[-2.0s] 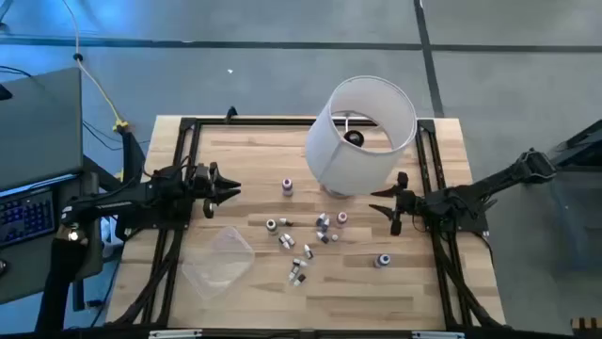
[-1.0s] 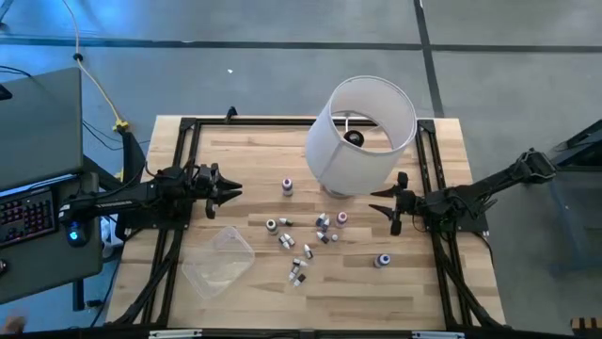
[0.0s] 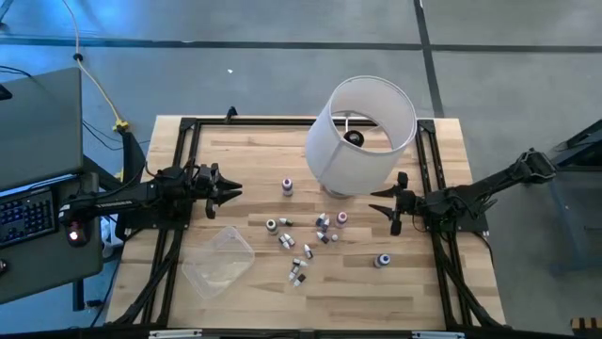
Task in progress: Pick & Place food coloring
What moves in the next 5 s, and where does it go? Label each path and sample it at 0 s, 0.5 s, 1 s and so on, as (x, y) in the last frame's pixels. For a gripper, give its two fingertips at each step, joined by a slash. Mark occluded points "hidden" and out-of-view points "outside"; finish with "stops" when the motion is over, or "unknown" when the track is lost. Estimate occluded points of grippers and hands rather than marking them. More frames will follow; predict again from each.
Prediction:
robot's left gripper: (242, 188)/(242, 193) (242, 188)/(242, 193) (242, 188)/(242, 193) (242, 188)/(242, 193) (242, 181)/(242, 186) (242, 187)/(242, 192) (241, 200)/(239, 206) (241, 199)/(240, 204) (241, 185)/(240, 191) (238, 178)/(238, 185) (238, 177)/(238, 184)
robot's right gripper: (368, 205)/(370, 195) (368, 205)/(370, 195) (368, 205)/(370, 195) (368, 205)/(370, 195) (368, 205)/(370, 195) (368, 205)/(370, 194) (368, 204)/(370, 193) (370, 199)/(371, 190) (364, 206)/(365, 198) (343, 220)/(345, 209) (336, 223)/(339, 211)

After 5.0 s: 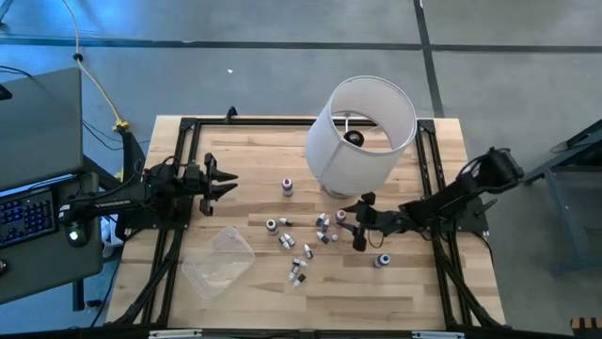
red food coloring bottle: (340, 218) (340, 218) (327, 233) (300, 245) (254, 250) (246, 250) (241, 252) (233, 257) stops
robot's left gripper: (238, 177)/(238, 184) (238, 175)/(238, 182) (238, 175)/(238, 182) (233, 173)/(232, 180) (226, 170)/(225, 178) (226, 170)/(225, 178) (227, 171)/(225, 178) (228, 171)/(226, 179) (225, 177)/(223, 184) (220, 183)/(218, 190) (233, 203)/(232, 209)
robot's right gripper: (336, 223)/(339, 211) (335, 220)/(337, 212) (323, 237)/(323, 228) (294, 250)/(295, 240) (248, 252)/(249, 241) (235, 253)/(236, 243) (244, 259)/(244, 247) (240, 258)/(241, 244) (241, 262)/(240, 248) (289, 247)/(290, 233) (316, 244)/(320, 232)

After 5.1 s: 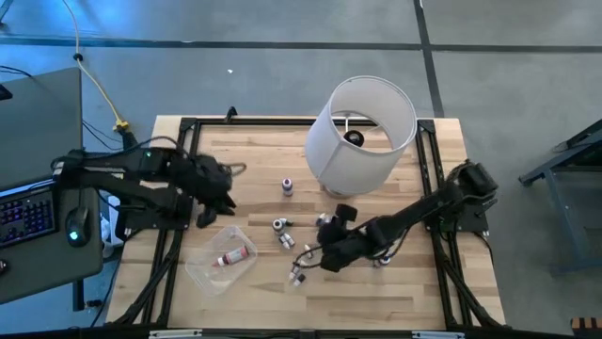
red food coloring bottle: (231, 258) (231, 258) (231, 258) (234, 256) (231, 254) (235, 253) hidden (225, 248) hidden hidden hidden
dark food coloring bottle: (278, 227) (278, 227) (278, 227) (278, 227) (278, 227) (278, 227) (278, 227) (279, 226) (282, 222) (285, 218) (287, 218)
small black dropper bottle: (286, 222) (286, 222) (286, 222) (286, 222) (286, 222) (286, 222) (286, 222) (288, 222) (301, 218) (311, 216) (315, 216)
robot's left gripper: (235, 210)/(234, 216) (224, 246)/(225, 253) (218, 258)/(220, 265) (217, 261)/(219, 268) (213, 257)/(214, 263) (214, 261)/(215, 262) (195, 254)/(196, 256) (200, 259)/(201, 261) (216, 256)/(218, 258) (209, 251)/(211, 253) (212, 247)/(215, 252)

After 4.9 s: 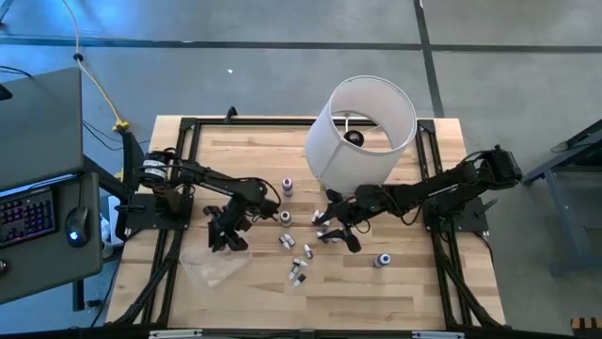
red food coloring bottle: hidden (230, 241) hidden (230, 228) (230, 228) (231, 225) stops
robot's left gripper: (211, 247)/(214, 252) (221, 230)/(223, 236) (221, 234)/(223, 239) (226, 246)/(226, 246) (222, 245)/(222, 245) (226, 231)/(226, 231) (233, 233)/(233, 233) (235, 226)/(235, 226) (230, 192)/(230, 192) (262, 185)/(264, 191) (285, 174)/(287, 180)

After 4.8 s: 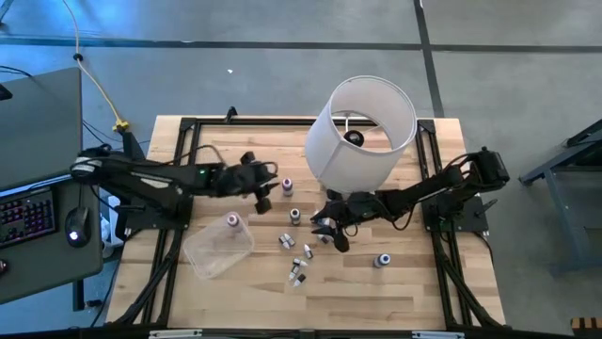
purple food coloring bottle: (287, 187) (287, 187) (270, 192) (253, 198) (241, 218) (238, 230) (239, 230) stops
robot's left gripper: (278, 176)/(281, 182) (290, 175)/(292, 181) (291, 177)/(292, 178) (273, 174)/(273, 175) (234, 215)/(234, 216) (241, 225)/(241, 226) (243, 228)/(243, 230) (250, 225)/(250, 228) (250, 221)/(251, 226) (251, 213)/(252, 218) (252, 212)/(253, 218)
robot's right gripper: (312, 233)/(311, 221) (312, 234)/(311, 222) (313, 234)/(311, 222) (313, 234)/(311, 222) (313, 234)/(311, 222) (312, 234)/(310, 222) (312, 233)/(310, 221) (311, 233)/(310, 221) (311, 233)/(309, 221) (307, 223)/(307, 211) (290, 221)/(293, 210)

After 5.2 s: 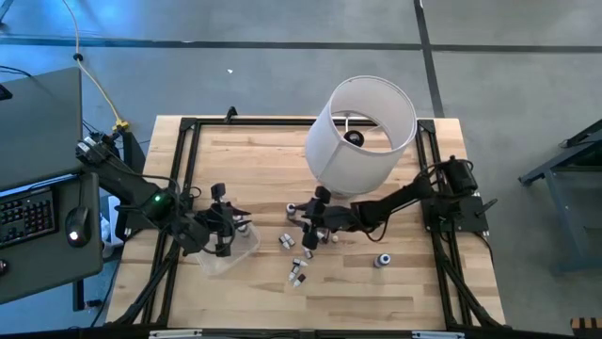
dark food coloring bottle: (292, 212) (292, 212) (291, 212) (290, 213) (285, 216) (272, 226) (260, 237) (253, 239) (252, 236) (254, 232) (254, 231)
robot's left gripper: (251, 214)/(252, 220) (251, 214)/(251, 219) (251, 214)/(251, 219) (251, 213)/(251, 219) (251, 213)/(251, 219) (251, 210)/(252, 216) (250, 195)/(252, 200) (247, 184)/(250, 189) (248, 187)/(250, 192) stops
robot's right gripper: (290, 220)/(294, 209) (290, 220)/(294, 209) (288, 208)/(292, 198) (287, 211)/(291, 200) (287, 207)/(288, 204) (271, 228)/(271, 226) (261, 234)/(261, 231) (249, 236)/(249, 234) (250, 233)/(250, 231) (252, 227)/(253, 222) (250, 231)/(252, 221)

